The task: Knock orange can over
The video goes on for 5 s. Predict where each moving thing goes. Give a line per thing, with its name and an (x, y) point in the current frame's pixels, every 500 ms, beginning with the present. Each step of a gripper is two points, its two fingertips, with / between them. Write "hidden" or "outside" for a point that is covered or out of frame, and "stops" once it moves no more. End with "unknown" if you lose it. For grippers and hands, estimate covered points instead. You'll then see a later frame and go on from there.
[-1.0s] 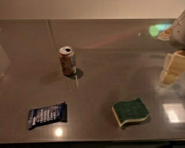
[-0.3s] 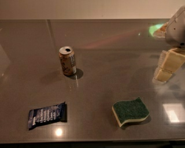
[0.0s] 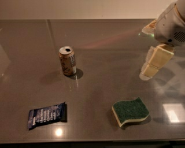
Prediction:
orange can: (68, 61) (68, 61) (68, 61) (68, 61) (68, 61) (68, 61) (68, 60) (69, 58) (70, 57) (78, 53) (90, 52)
robot gripper: (144, 78)/(143, 31) (121, 71)/(125, 29) (103, 66)/(111, 28) (87, 66)/(98, 32) (75, 68)/(88, 37) (68, 67)/(82, 38) (64, 64)/(77, 42) (63, 61)/(72, 46) (64, 59)/(72, 47) (73, 56)/(80, 43) (86, 56)/(90, 42)

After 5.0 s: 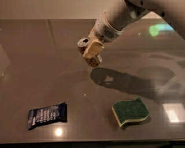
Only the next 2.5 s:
orange can: (90, 52) (100, 57) (106, 61) (108, 63) (108, 66) (107, 67)
robot gripper: (86, 56)/(90, 42) (98, 62)/(99, 47) (104, 66)/(102, 51) (109, 70)/(103, 52) (114, 75)/(100, 49) (117, 78)/(98, 48)

